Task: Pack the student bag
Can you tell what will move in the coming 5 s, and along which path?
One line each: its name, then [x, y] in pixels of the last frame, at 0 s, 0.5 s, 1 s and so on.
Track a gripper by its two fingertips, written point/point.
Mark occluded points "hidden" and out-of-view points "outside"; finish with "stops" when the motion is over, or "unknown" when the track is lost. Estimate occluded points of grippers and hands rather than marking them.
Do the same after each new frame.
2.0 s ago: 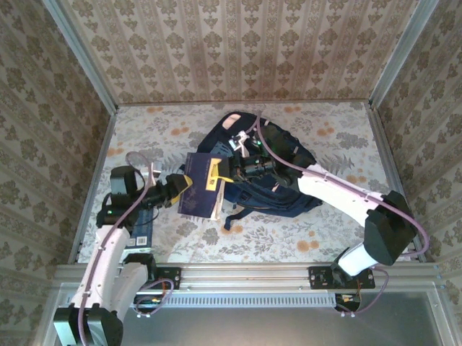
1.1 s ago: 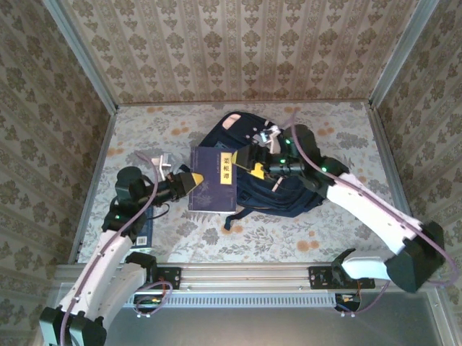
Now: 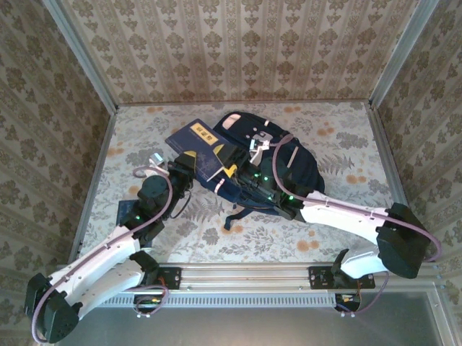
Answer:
purple book with yellow label: [200, 150] [208, 151] [318, 144] [335, 160] [335, 161] [336, 161] [336, 161] [336, 160] [336, 160] hidden hidden
navy backpack: [257, 167] [257, 167] [257, 167] [257, 167] [257, 167] [257, 167] [257, 167] [257, 167] [255, 165] [252, 161] [248, 158]
robot's left gripper: [194, 155]/[194, 153] [199, 157]/[199, 154] [244, 142]/[257, 139] [283, 166]/[294, 167] [286, 172]/[296, 172] [280, 168]/[291, 169] [290, 175]/[298, 176] [289, 174]/[289, 175] [261, 130]/[262, 130] [249, 124]/[250, 124] [249, 123]/[249, 123]
robot's right gripper: [216, 149]/[221, 160] [220, 153]/[221, 155] [322, 148]/[323, 150] [338, 168]/[340, 170] [340, 165]/[342, 167] [340, 168]/[342, 169] [339, 169]/[340, 171] [337, 169]/[339, 171] [346, 161]/[348, 163] [309, 162]/[310, 164] [258, 153]/[259, 155]

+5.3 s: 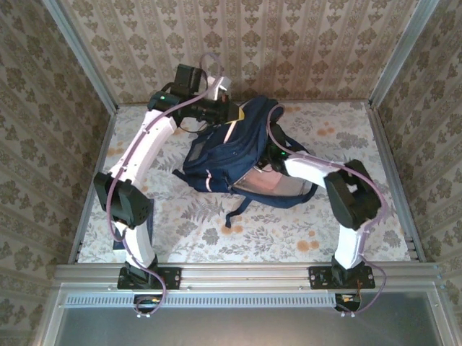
blue book with barcode: [134, 226] [134, 226] [134, 226] [134, 226] [134, 226] [134, 224] [149, 218] [169, 211] [175, 211] stops
navy backpack: [245, 156] [237, 149] [237, 158] stops
robot's left gripper: [243, 117]/[244, 117] [232, 111]/[232, 111] [240, 126]/[248, 123] [154, 152]/[170, 141] [113, 231]/[124, 206] [114, 232]/[123, 209] [123, 229]/[132, 205] [152, 220]/[160, 196] [165, 220]/[171, 202] [173, 217]/[178, 204] [173, 218]/[174, 217]
robot's right gripper: [231, 143]/[236, 148] [243, 136]/[258, 150] [299, 145]/[318, 159] [287, 158]/[311, 166] [253, 174]/[276, 174] [229, 191]/[251, 186] [199, 201]/[219, 194] [178, 215]/[197, 210] [183, 211]/[201, 209] [185, 211]/[201, 209] [189, 211]/[204, 209]

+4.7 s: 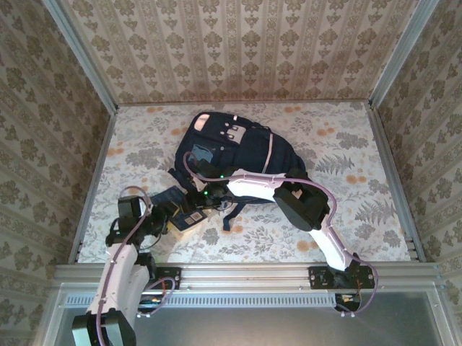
blue book with barcode: [178, 212] [176, 212] [183, 194] [191, 180] [204, 177] [220, 181] [229, 179] [243, 187] [249, 186] [247, 181] [234, 158]
robot's left gripper: [174, 218]/[177, 208] [172, 215]/[173, 214] [177, 196]/[177, 195] [184, 187]/[184, 187] [197, 189]/[197, 189] [208, 192]/[211, 193] [194, 187]/[207, 185] [228, 179]/[231, 180] [237, 171]/[237, 172] [238, 170]/[238, 170] [216, 148]/[216, 148]
robot's right gripper: [186, 211]/[201, 209] [196, 211]/[211, 208] [217, 182]/[235, 177] [220, 181]/[240, 184] [202, 176]/[213, 179] [218, 172]/[220, 172] [227, 168]/[228, 168] [240, 177]/[240, 177] [248, 176]/[249, 176] [250, 175]/[252, 176] [264, 171]/[266, 177]

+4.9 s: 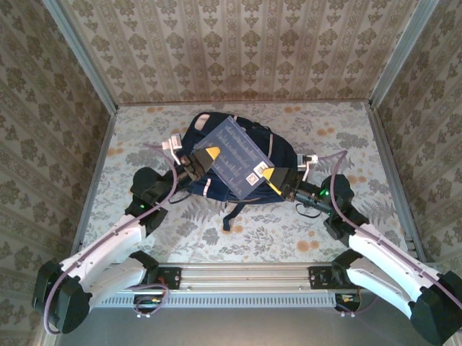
blue book with barcode: [235, 159] [234, 156] [244, 158] [305, 152] [326, 172] [323, 173] [322, 172] [325, 169] [315, 164] [283, 154] hidden
navy backpack: [235, 159] [235, 159] [235, 159] [235, 159] [235, 159] [235, 159] [235, 159] [235, 159] [233, 157] [229, 156] [226, 155]
robot's left gripper: [218, 150]/[218, 149] [217, 149]/[217, 148] [222, 153]/[222, 151] [243, 143]/[256, 139] [267, 154]/[281, 150] [267, 161]/[279, 157] [268, 162]/[275, 161] [272, 160]/[272, 160] [243, 129]/[244, 129] [237, 130]/[237, 130] [231, 124]/[231, 124]
robot's right gripper: [263, 172]/[266, 178] [254, 167]/[256, 172] [252, 162]/[252, 163] [310, 156]/[311, 157] [329, 172]/[330, 174] [324, 175]/[326, 177] [321, 173]/[322, 175] [326, 172]/[328, 174] [323, 168]/[325, 169] [287, 151]/[288, 152] [258, 159]/[259, 160]

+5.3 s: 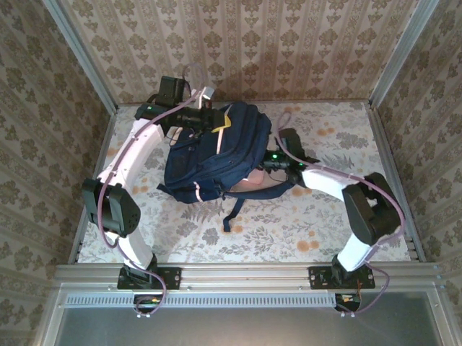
robot's left gripper: [230, 124]/[230, 124] [224, 121]/[224, 121] [223, 124]/[223, 124] [243, 151]/[251, 149] [190, 154]/[200, 150] [172, 181]/[184, 175] [165, 190]/[179, 186] [166, 191]/[179, 187] [173, 209]/[191, 198] [186, 205]/[204, 193] [193, 195]/[194, 195]
robot's right gripper: [241, 156]/[242, 157] [215, 148]/[229, 155] [256, 152]/[272, 160] [276, 167]/[295, 171] [245, 204]/[254, 199] [216, 223]/[227, 214] [212, 215]/[225, 210] [218, 207]/[222, 205] [223, 208]/[224, 208] stops

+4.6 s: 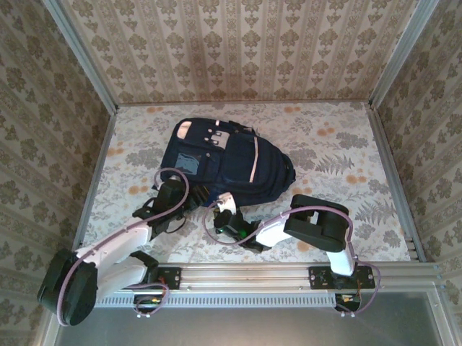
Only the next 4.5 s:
navy backpack: [222, 163] [222, 162] [219, 162] [224, 163] [229, 163] [234, 161] stops
robot's left gripper: [188, 204]/[204, 192] [191, 193]/[191, 193] [183, 191]/[183, 190] [183, 189]/[183, 189] [192, 182]/[192, 182] [198, 176]/[198, 176] [191, 182]/[203, 176] [204, 220]/[211, 213] [225, 214]/[230, 207] [227, 204]/[231, 199]
robot's right gripper: [217, 210]/[218, 209] [222, 209]/[223, 209] [230, 210]/[230, 209] [248, 205]/[248, 205] [250, 208]/[250, 208] [243, 210]/[243, 210] [258, 207]/[259, 206] [243, 206]/[243, 207] [239, 205]/[240, 205] [239, 204]/[240, 204]

